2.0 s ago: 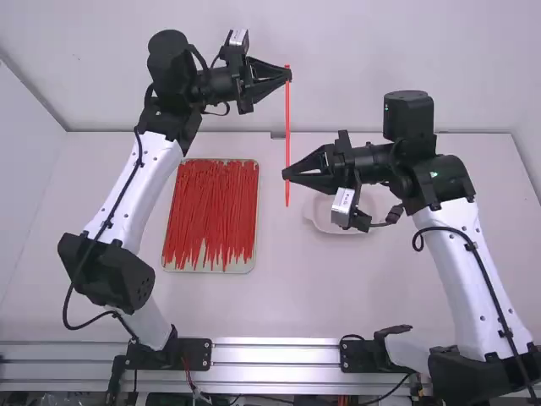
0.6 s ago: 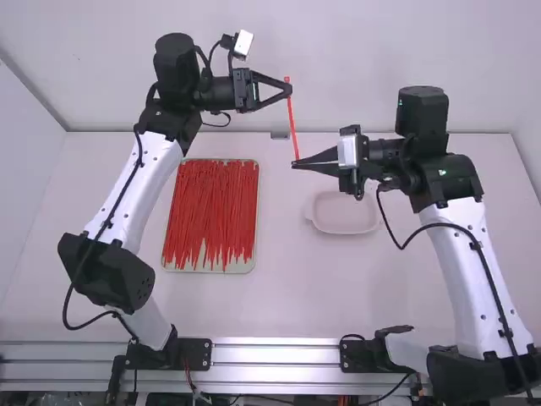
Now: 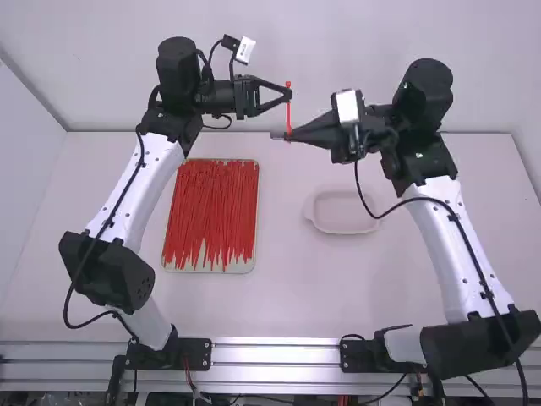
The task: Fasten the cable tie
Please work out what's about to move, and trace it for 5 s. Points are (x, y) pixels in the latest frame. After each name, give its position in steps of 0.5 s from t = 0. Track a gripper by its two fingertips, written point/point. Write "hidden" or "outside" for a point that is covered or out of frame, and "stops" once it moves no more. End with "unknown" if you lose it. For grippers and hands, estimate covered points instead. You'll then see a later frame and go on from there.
red cable tie: (288, 113) (288, 100) (275, 103) (277, 110) (279, 109) (284, 109) (282, 105) (281, 105) (281, 107) stops
robot's left gripper: (292, 94)/(292, 94) (276, 84)/(276, 84) (274, 77)/(274, 77) (279, 89)/(279, 89) (283, 87)/(283, 87) (287, 88)/(287, 88) (281, 81)/(281, 81) (282, 83)/(282, 83) (282, 85)/(282, 85) stops
robot's right gripper: (285, 139)/(285, 139) (295, 100)/(295, 100) (274, 124)/(274, 124) (276, 123)/(276, 123) (276, 120)/(276, 120) (280, 118)/(280, 118) stops

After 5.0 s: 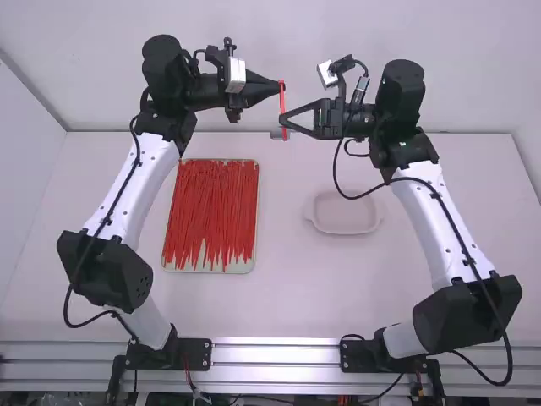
red cable tie: (283, 109) (287, 109) (288, 111) (291, 112) (292, 115) (298, 124) (306, 130) (309, 133) (309, 138) (309, 144) (307, 133)
robot's left gripper: (285, 87)/(285, 87) (289, 91)/(289, 91) (291, 98)/(291, 98) (295, 101)/(295, 101) (296, 106)/(296, 106) (298, 113)/(298, 113) (314, 120)/(314, 120) (314, 120)/(314, 120) (312, 132)/(312, 132) (306, 169)/(306, 169) (306, 160)/(306, 160)
robot's right gripper: (280, 120)/(280, 120) (283, 112)/(283, 112) (286, 109)/(286, 109) (288, 107)/(288, 107) (290, 105)/(290, 106) (304, 101)/(304, 103) (308, 96)/(308, 100) (307, 100)/(307, 100) (307, 102)/(307, 102) (314, 99)/(314, 99) (312, 108)/(312, 112)

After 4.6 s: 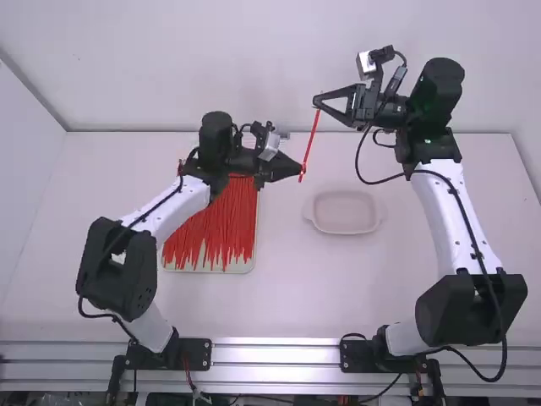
red cable tie: (309, 145) (306, 129) (302, 113) (307, 108) (342, 113) (344, 143) (349, 170) (351, 182) (353, 189) (354, 191) (349, 204)
robot's left gripper: (306, 171)/(306, 171) (304, 157)/(304, 157) (298, 147)/(298, 147) (300, 131)/(299, 146) (279, 133)/(284, 146) (249, 173)/(259, 169) (245, 172)/(258, 174) stops
robot's right gripper: (314, 99)/(314, 99) (307, 113)/(308, 118) (292, 125)/(292, 127) (292, 125)/(292, 125) (330, 126)/(330, 126) (335, 153)/(335, 153) (338, 178)/(338, 178) (341, 192)/(341, 192) (345, 199)/(345, 199) stops

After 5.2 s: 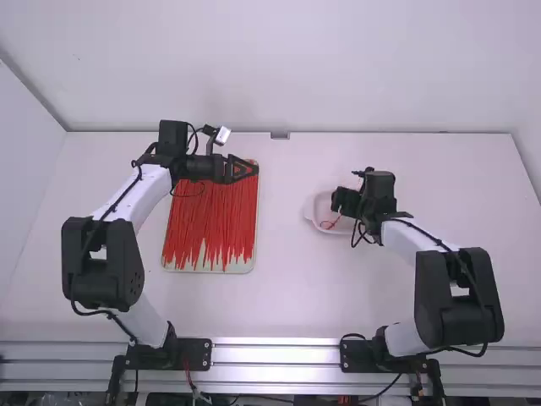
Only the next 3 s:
robot's left gripper: (246, 169)/(258, 170) (235, 169)/(252, 170) (212, 154)/(236, 165) (195, 157)/(217, 168) (170, 172)/(184, 176) (165, 207)/(165, 207) (170, 224)/(170, 224)
robot's right gripper: (332, 194)/(359, 199) (326, 198)/(357, 204) (335, 188)/(367, 188) (377, 190)/(404, 190) (390, 203)/(403, 203) (388, 227)/(388, 227) (387, 231)/(387, 231)

